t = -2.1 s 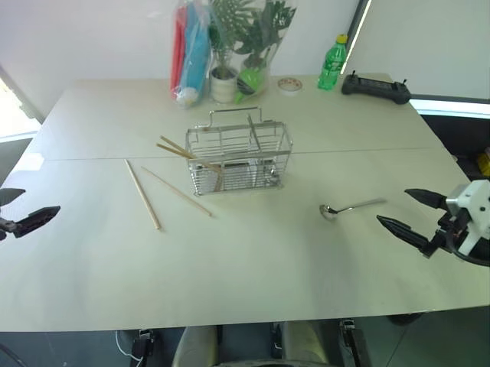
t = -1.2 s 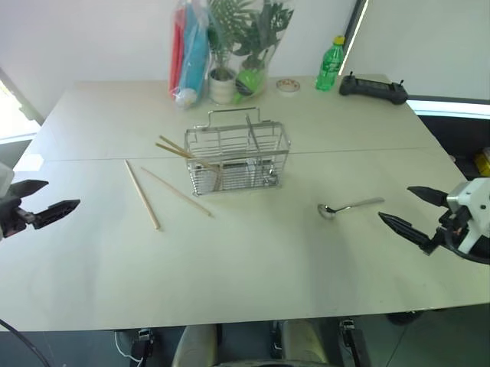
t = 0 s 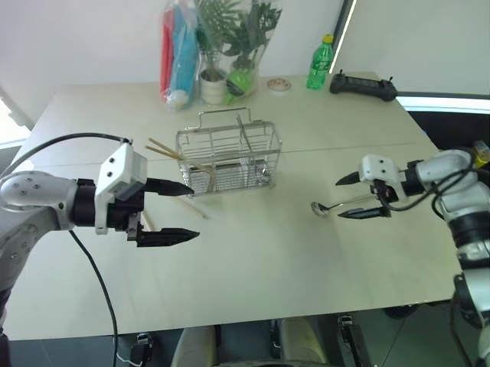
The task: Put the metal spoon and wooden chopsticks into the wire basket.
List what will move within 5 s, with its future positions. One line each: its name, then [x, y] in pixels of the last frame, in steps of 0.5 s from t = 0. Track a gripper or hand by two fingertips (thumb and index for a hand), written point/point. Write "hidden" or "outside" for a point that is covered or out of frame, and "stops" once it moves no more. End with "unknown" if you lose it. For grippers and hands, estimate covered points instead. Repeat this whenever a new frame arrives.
metal spoon: [345, 205] [345, 205] [342, 203] [338, 199] [338, 153] [283, 74] [250, 115] [271, 159] [265, 161] [273, 161] [273, 161]
wooden chopstick: [181, 156] [181, 156] [181, 156] [181, 156] [178, 157] [181, 156] [181, 156] [181, 156] [171, 134] [178, 154] [184, 154]
wooden chopstick: [180, 158] [180, 158] [180, 158] [180, 158] [177, 159] [180, 158] [180, 158] [181, 154] [173, 138] [178, 154] [181, 157]
left gripper: [194, 192]/[200, 233] [197, 189]/[204, 232] [198, 184]/[206, 227] [200, 178]/[207, 221] [197, 167]/[204, 209] [193, 148]/[205, 189] [188, 136]/[202, 176] [185, 131]/[201, 170] [129, 111]/[154, 138] [100, 113]/[126, 128] [109, 147]/[117, 151]
right gripper: [335, 184]/[338, 216] [333, 195]/[335, 216] [333, 198]/[333, 210] [331, 197]/[331, 203] [334, 148]/[335, 152] [283, 61]/[280, 66] [253, 83]/[247, 88] [312, 67]/[283, 85] [347, 154]/[342, 199] [343, 174]/[337, 219] [332, 189]/[323, 233]

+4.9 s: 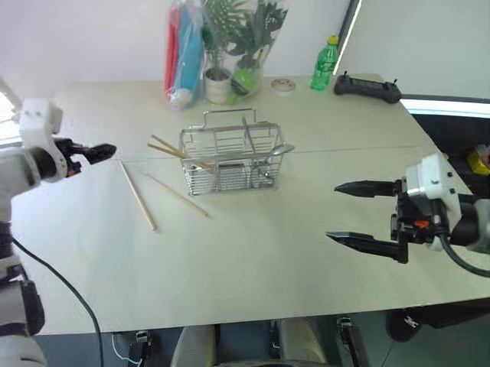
metal spoon: [273, 161] [276, 161] [279, 161] [279, 161] [279, 161] [279, 161] [279, 161] [284, 161] stops
wooden chopstick: [137, 196] [137, 196] [142, 193] [141, 194] [141, 194] [139, 195] [105, 141] [134, 74] [201, 42] [218, 99] [207, 125]
wooden chopstick: [184, 154] [184, 154] [190, 153] stops
wooden chopstick: [181, 157] [181, 157] [188, 154] [188, 154] [188, 154] [188, 154] [188, 154] [191, 154] stops
left gripper: [107, 147]/[116, 149] [115, 149]/[122, 158] [112, 170]/[136, 168] [117, 175]/[138, 170] [119, 175]/[136, 170] [124, 176]/[131, 174] [87, 112]/[92, 111] [117, 34]/[122, 33] [191, 0]/[196, 0] [216, 49]/[225, 52] [193, 32]/[228, 41]
right gripper: [334, 189]/[326, 234] [323, 188]/[312, 231] [323, 190]/[314, 234] [325, 192]/[313, 235] [325, 193]/[312, 235] [327, 191]/[312, 232] [330, 188]/[316, 229] [334, 188]/[319, 227] [340, 187]/[323, 225] [336, 187]/[318, 223] [328, 186]/[311, 222]
human hand: outside [476, 161]/[468, 161] [457, 145]/[447, 144] [457, 159]/[448, 156] [461, 176]/[452, 170] outside outside outside [457, 161]/[448, 156] outside [467, 170]/[459, 168]

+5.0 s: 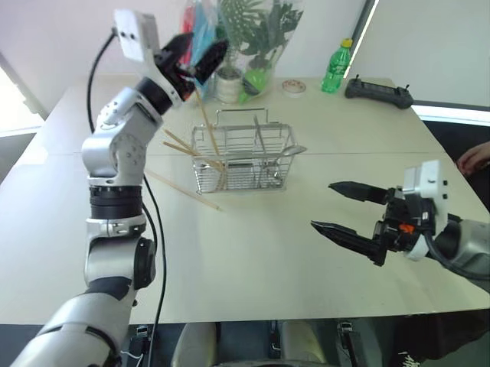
wooden chopstick: [207, 125] [202, 138] [197, 151] [194, 151] [194, 151] [197, 151] [197, 151] [199, 151] [199, 151] [197, 151] [194, 151]
wooden chopstick: [178, 189] [178, 189] [178, 189] [178, 189] [178, 189] [179, 189] [180, 189] [169, 198] [166, 182] [135, 106] [194, 46]
left gripper: [193, 32]/[228, 41] [110, 42]/[140, 48] [27, 52]/[52, 55] [69, 131]/[100, 126] [89, 130]/[121, 124] [118, 159]/[144, 155] [133, 172]/[152, 166] [147, 175]/[152, 173] [140, 156]/[145, 154] [103, 60]/[109, 57] [182, 0]/[188, 0]
right gripper: [328, 186]/[311, 222] [325, 186]/[309, 223] [322, 186]/[308, 223] [318, 184]/[303, 223] [316, 181]/[300, 220] [314, 182]/[296, 218] [315, 181]/[297, 217] [318, 179]/[298, 214] [320, 180]/[300, 216] [319, 187]/[302, 222] [321, 183]/[303, 219]
human hand: [467, 170]/[459, 168] [470, 172]/[463, 171] [472, 175]/[466, 174] [470, 173]/[463, 172] [471, 173]/[465, 173] [474, 173]/[468, 174] [475, 173]/[468, 173] [476, 174]/[469, 174] [476, 174]/[469, 174] [476, 174]/[469, 174] [472, 171]/[465, 171]

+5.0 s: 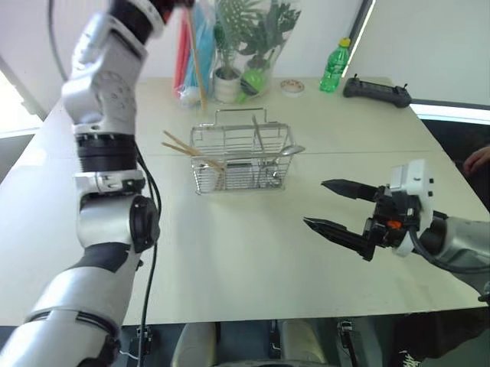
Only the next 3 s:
wooden chopstick: [194, 46] [201, 54] [189, 48] [199, 74] [198, 95] [198, 117] [198, 125]
left gripper: [182, 0]/[188, 0] [195, 0]/[201, 0] [179, 0]/[186, 0] [186, 19]/[192, 25] [167, 67]/[173, 86] [147, 114]/[154, 148] [139, 132]/[145, 173]
right gripper: [321, 183]/[303, 219] [318, 175]/[299, 209] [317, 174]/[298, 209] [318, 173]/[300, 208] [326, 166]/[307, 201] [333, 159]/[315, 195] [338, 156]/[320, 192]

